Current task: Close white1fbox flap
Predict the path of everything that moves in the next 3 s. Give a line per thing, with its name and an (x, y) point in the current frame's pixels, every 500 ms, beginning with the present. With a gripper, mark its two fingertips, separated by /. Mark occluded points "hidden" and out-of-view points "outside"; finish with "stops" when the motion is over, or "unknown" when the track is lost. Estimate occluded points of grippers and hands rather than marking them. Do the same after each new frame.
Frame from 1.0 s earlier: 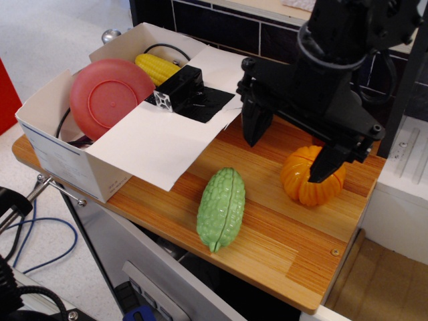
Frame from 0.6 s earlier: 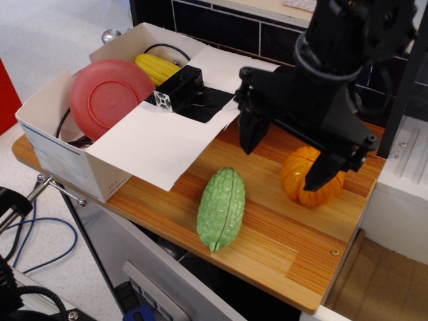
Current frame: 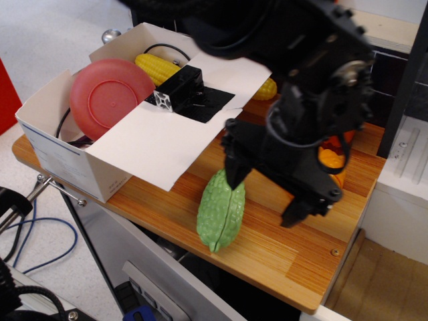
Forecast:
white cardboard box flap: (185, 110) (185, 110) (184, 105) (164, 81) (137, 62) (123, 68) (119, 84)
black robot gripper: (233, 189)/(284, 226) (202, 193)/(250, 230) (189, 183)/(234, 225) (153, 121)/(194, 170) (98, 69)/(131, 121) (66, 75)/(95, 118) (54, 100)/(80, 131)

